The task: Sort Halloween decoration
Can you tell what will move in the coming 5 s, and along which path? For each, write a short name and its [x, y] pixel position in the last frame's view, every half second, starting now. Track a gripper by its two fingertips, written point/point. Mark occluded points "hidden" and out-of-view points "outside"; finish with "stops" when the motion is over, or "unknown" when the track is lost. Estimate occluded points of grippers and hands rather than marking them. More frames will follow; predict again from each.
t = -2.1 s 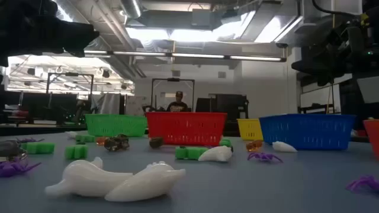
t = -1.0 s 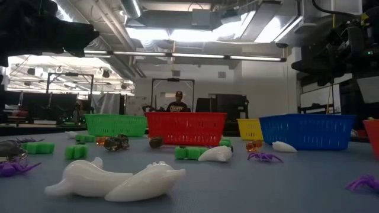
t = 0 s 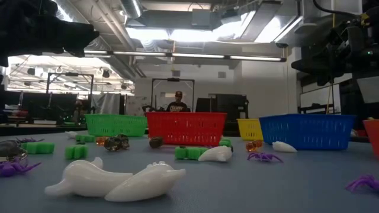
robot's left gripper: [99, 32]/[92, 27] [99, 32]/[92, 27] [99, 32]/[92, 27] [100, 32]/[93, 27] [102, 35]/[97, 30] [102, 35]/[96, 30] [102, 35]/[97, 30] [102, 36]/[97, 31] [102, 37]/[97, 33] stops
robot's right gripper: [291, 66]/[291, 66] [290, 59]/[289, 63] [296, 29]/[291, 42] [296, 6]/[289, 21] [254, 37]/[257, 45] [216, 75]/[222, 79] [210, 105]/[217, 105] [213, 121]/[219, 120] [216, 128]/[222, 127] [217, 128]/[222, 127] [217, 140]/[222, 138]

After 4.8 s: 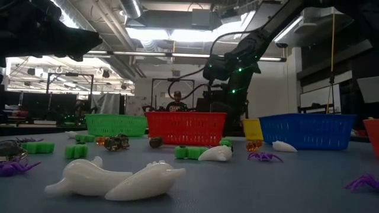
robot's right gripper: [217, 137]/[221, 136] [217, 140]/[222, 138] [218, 141]/[221, 139] [218, 140]/[219, 139] [217, 140]/[218, 139] [214, 135]/[215, 134] [206, 116]/[208, 116] [221, 107]/[222, 108] [243, 91]/[244, 91] [276, 106]/[276, 106] [276, 113]/[276, 112]

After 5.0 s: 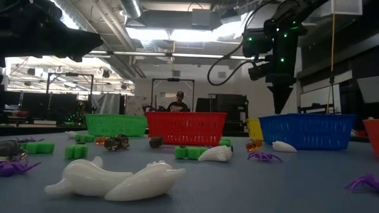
robot's left gripper: [104, 41]/[100, 36] [104, 41]/[100, 36] [104, 40]/[100, 35] [109, 33]/[106, 25] [141, 29]/[142, 21] [178, 42]/[182, 35] [191, 70]/[196, 67] [190, 98]/[196, 96] [192, 114]/[198, 112] [205, 104]/[210, 101] [202, 96]/[207, 93]
robot's right gripper: [276, 113]/[276, 112] [274, 113]/[274, 112] [273, 113]/[275, 112] [273, 113]/[275, 112] [274, 112]/[275, 111] [273, 95]/[274, 94] [273, 90]/[274, 90] [273, 90]/[274, 90] [272, 90]/[273, 90] [272, 90]/[273, 90] [248, 79]/[251, 80]

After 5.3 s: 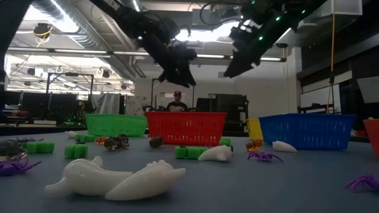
robot's left gripper: [189, 86]/[194, 84] [175, 78]/[179, 76] [157, 96]/[161, 94] [161, 97]/[164, 94] stops
robot's right gripper: [224, 75]/[228, 77] [204, 98]/[209, 99] [199, 115]/[201, 113] [196, 121]/[198, 121] [197, 134]/[199, 132] [198, 134]/[199, 133] [198, 134]/[199, 133] [200, 133]/[201, 132] [200, 107]/[200, 108] [188, 95]/[186, 96] [186, 92]/[183, 93]

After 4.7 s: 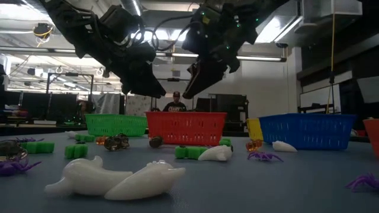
robot's left gripper: [162, 97]/[165, 93] [162, 97]/[165, 93] [162, 97]/[165, 93] [162, 97]/[165, 93] [162, 97]/[165, 93] [163, 96]/[166, 91] [164, 92]/[164, 85] [155, 79]/[149, 67] [145, 92]/[137, 86] [131, 146]/[121, 145] [130, 149]/[120, 149]

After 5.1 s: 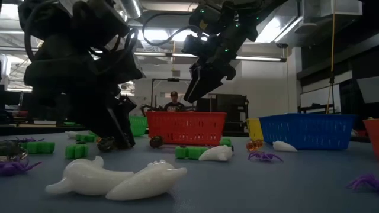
dark translucent toy skull: [123, 141] [124, 141] [124, 141] [125, 136] [130, 123] [169, 74] [176, 71] stops
robot's left gripper: [130, 149]/[120, 149] [129, 150]/[124, 150] [128, 150]/[125, 150] [129, 149]/[126, 149] [138, 127]/[136, 126] [179, 75]/[179, 73] [181, 75]/[183, 73] stops
robot's right gripper: [188, 99]/[185, 97] [188, 99]/[185, 97] [191, 97]/[187, 96] [229, 59]/[224, 60] [267, 57]/[260, 60] [267, 70]/[262, 68] [265, 68]/[260, 66] [265, 66]/[260, 66] [269, 41]/[258, 51] [281, 11]/[264, 27] [295, 17]/[276, 37]

